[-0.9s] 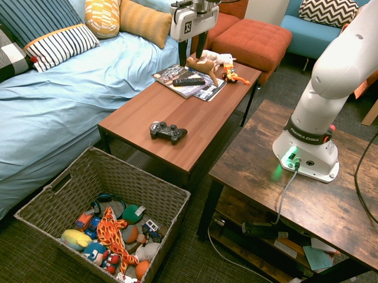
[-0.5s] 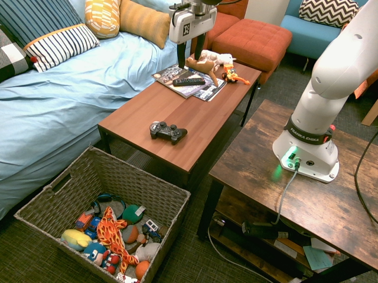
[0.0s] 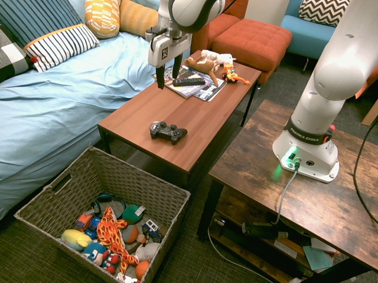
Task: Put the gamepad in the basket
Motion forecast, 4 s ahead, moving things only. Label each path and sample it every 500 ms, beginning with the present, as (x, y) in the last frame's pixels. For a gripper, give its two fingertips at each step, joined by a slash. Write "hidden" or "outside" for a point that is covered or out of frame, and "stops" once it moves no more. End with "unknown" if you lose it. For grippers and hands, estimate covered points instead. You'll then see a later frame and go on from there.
black gamepad: (168, 132) (168, 132) (168, 132) (168, 132) (168, 132) (168, 133) (163, 127) (148, 131) (124, 150)
robot gripper: (161, 88)/(175, 78) (158, 118)/(170, 107) (159, 136)/(170, 122) (161, 141)/(171, 128) (158, 142)/(169, 129) (159, 140)/(169, 130) (155, 135)/(164, 124) (140, 140)/(149, 128) (114, 160)/(124, 146)

